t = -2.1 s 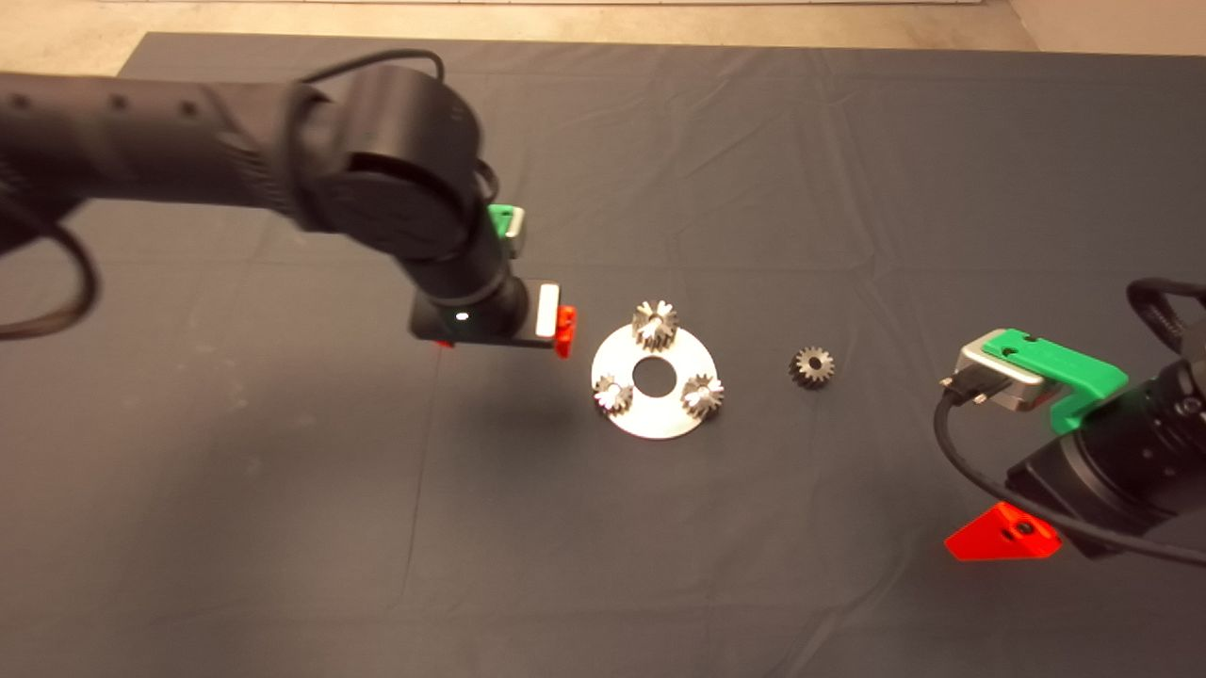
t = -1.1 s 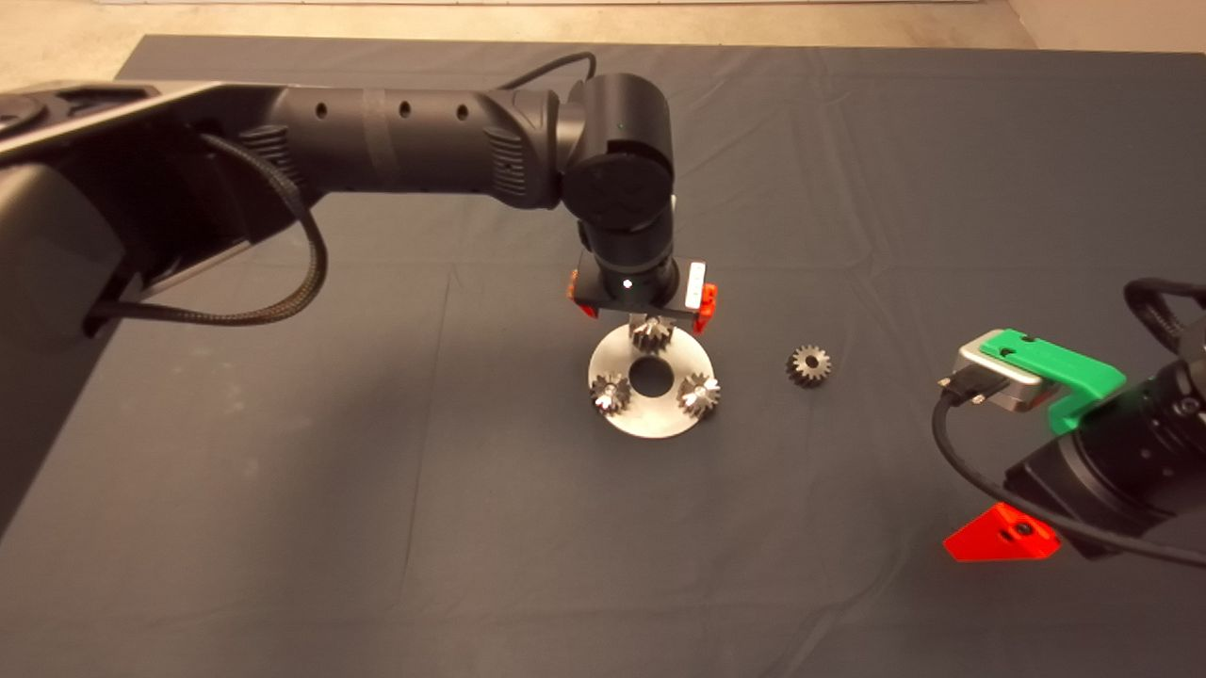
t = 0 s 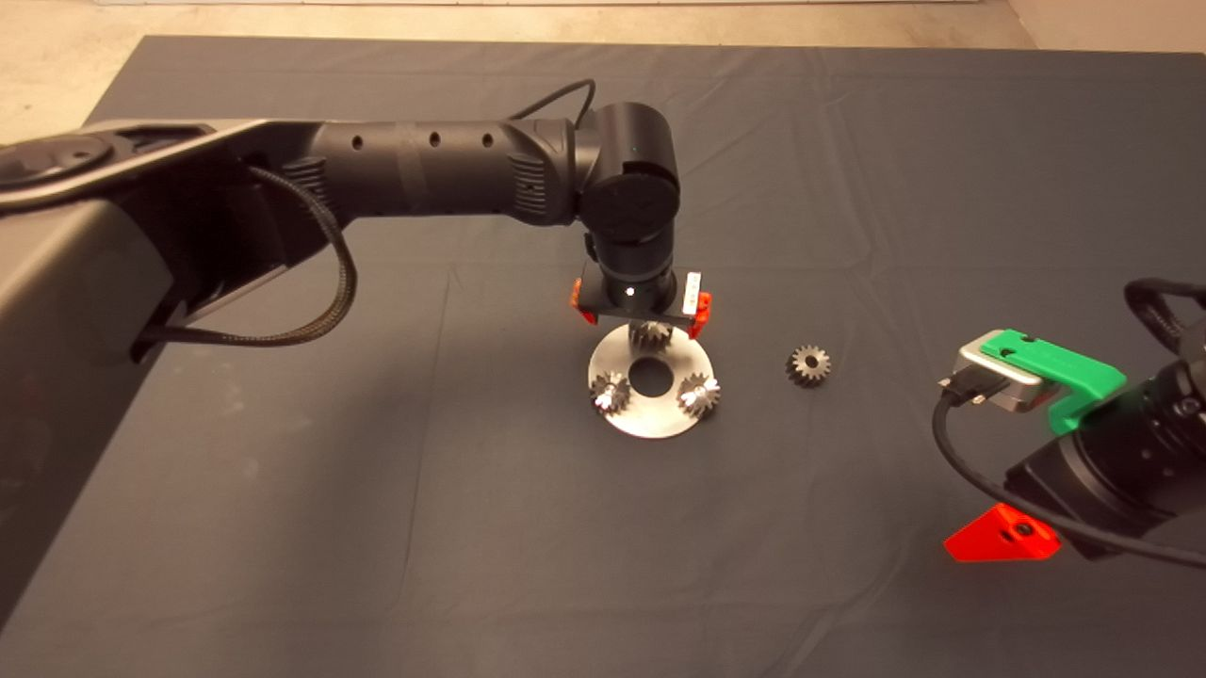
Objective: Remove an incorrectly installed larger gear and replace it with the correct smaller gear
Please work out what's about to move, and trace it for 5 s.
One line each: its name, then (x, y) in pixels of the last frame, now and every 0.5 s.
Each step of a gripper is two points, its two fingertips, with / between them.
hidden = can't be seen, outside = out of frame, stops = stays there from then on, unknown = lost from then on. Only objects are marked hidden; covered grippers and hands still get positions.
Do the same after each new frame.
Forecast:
robot's left gripper: (607, 325)/(689, 332) (609, 312)/(690, 321) (609, 313)/(688, 322) (608, 309)/(687, 319) (619, 307)/(696, 319) (620, 318)/(694, 332) (624, 319)/(690, 332) (627, 324)/(685, 336) (631, 320)/(680, 331) stops

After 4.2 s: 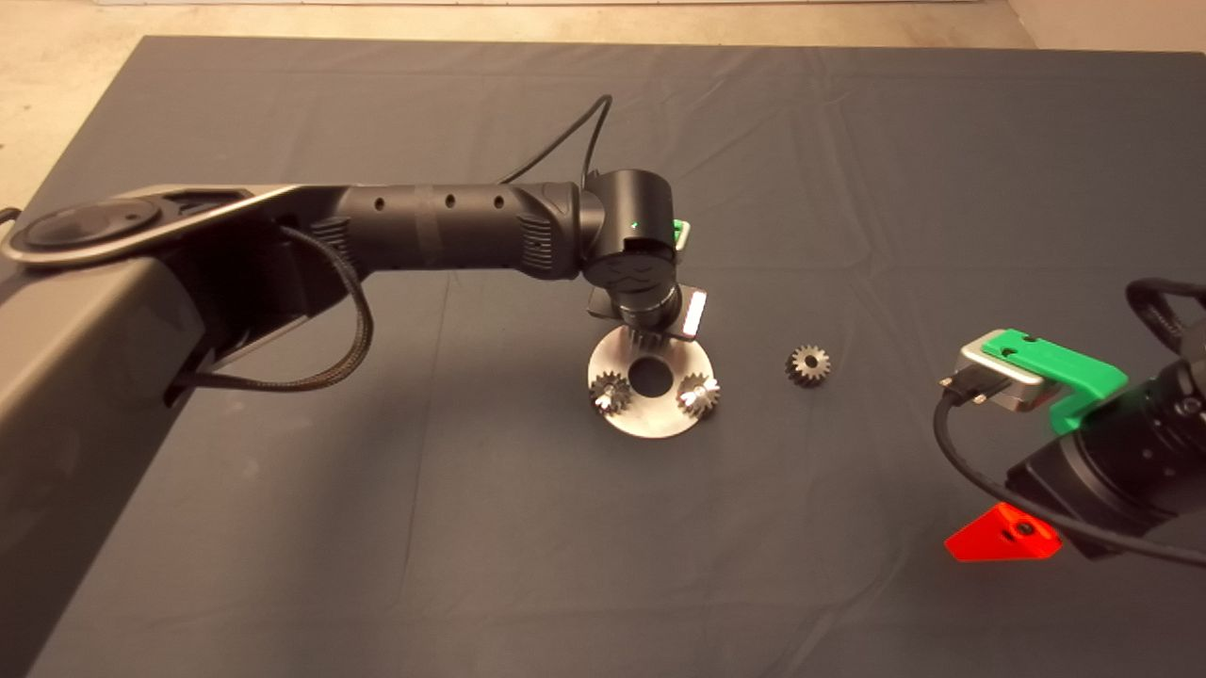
robot's left gripper: (635, 321)/(680, 331) (639, 322)/(677, 331) (640, 322)/(676, 331) (641, 323)/(675, 331) (637, 322)/(670, 331) (630, 296)/(665, 307) (601, 308)/(637, 320) (392, 348)/(432, 354) (355, 424)/(400, 428) (398, 448)/(441, 450) (461, 424)/(502, 425)

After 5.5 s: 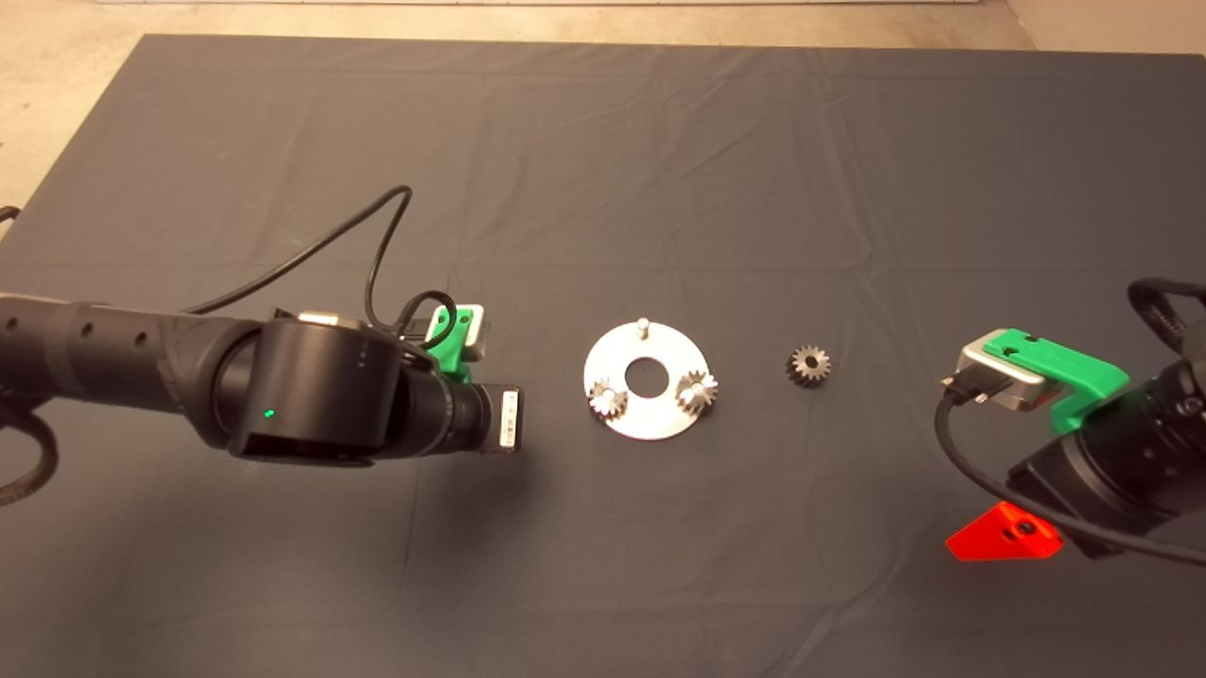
robot's left gripper: (474, 421)/(514, 421) (478, 429)/(516, 429) (480, 435)/(521, 435) (480, 433)/(528, 433) (467, 434)/(529, 438) (397, 515)/(485, 523) (366, 535)/(466, 547) (359, 541)/(460, 552) (348, 543)/(450, 551) stops
robot's right gripper: (969, 552)/(1054, 494) (968, 552)/(1054, 494) (969, 552)/(1054, 494) (969, 552)/(1054, 494) (967, 548)/(1053, 492) (945, 473)/(1015, 417) (886, 383)/(941, 333) (833, 374)/(879, 328) (812, 360)/(857, 309) (813, 382)/(855, 323) (815, 398)/(857, 338)

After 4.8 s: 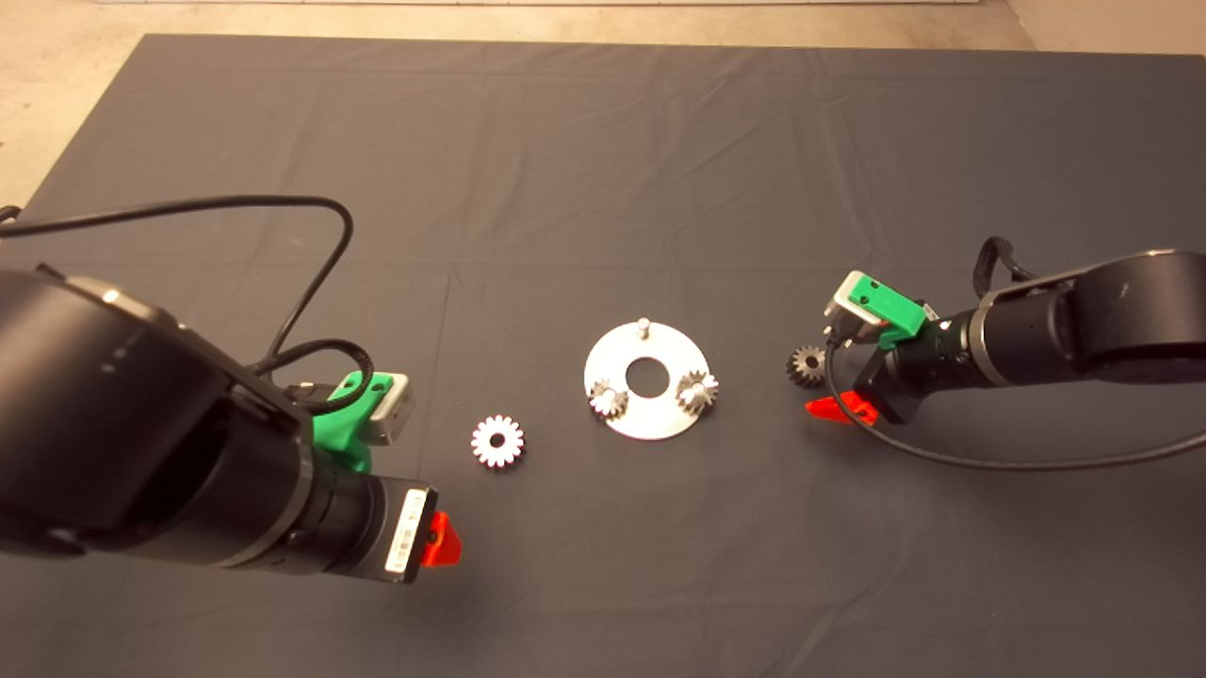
robot's right gripper: (815, 402)/(856, 343) (811, 402)/(853, 342) (795, 390)/(838, 336) (783, 384)/(825, 335) (787, 384)/(824, 340) (792, 389)/(825, 350) (795, 382)/(824, 348) (797, 378)/(823, 346) (798, 377)/(822, 349) stops

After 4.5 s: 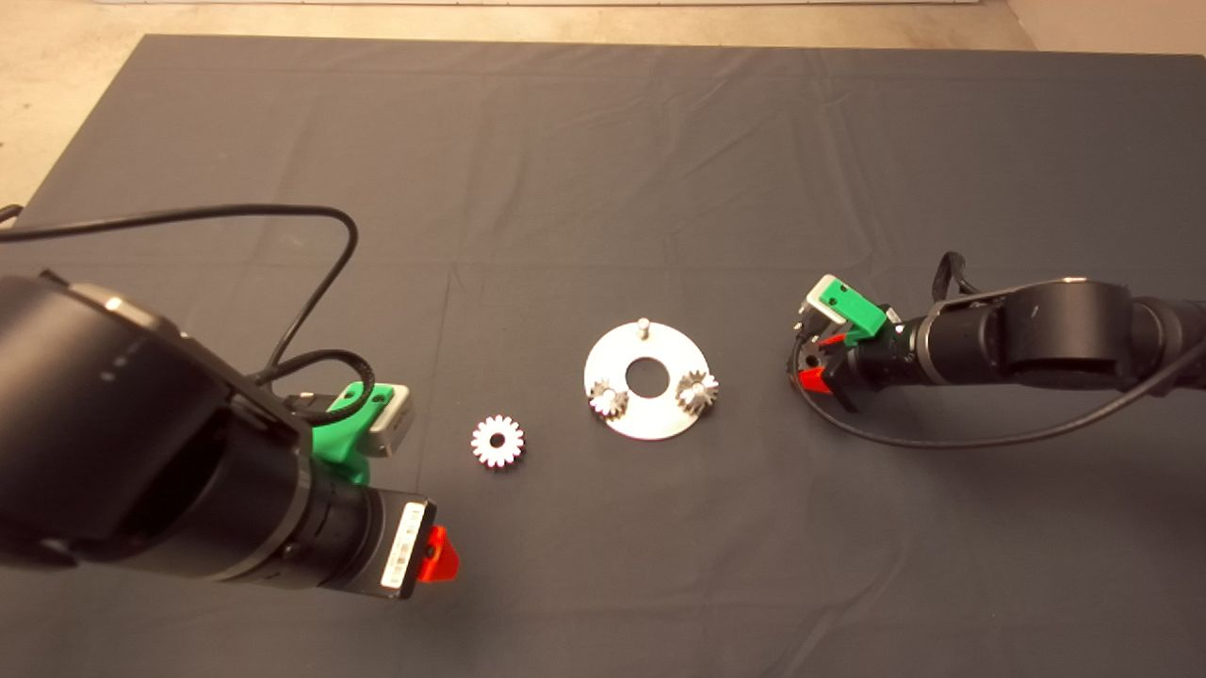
small dark metal gear: (808, 363) (807, 362) (806, 361) (791, 349) (735, 310) (681, 316) (652, 315) (648, 312) (651, 305) (645, 312) (641, 314)
robot's right gripper: (799, 376)/(819, 352) (799, 377)/(817, 355) (799, 376)/(816, 355) (781, 364)/(800, 345) (728, 323)/(749, 303) (679, 327)/(699, 307) (654, 323)/(675, 303) (643, 327)/(664, 306) (647, 314)/(668, 293) (637, 330)/(659, 310) (633, 328)/(654, 309)

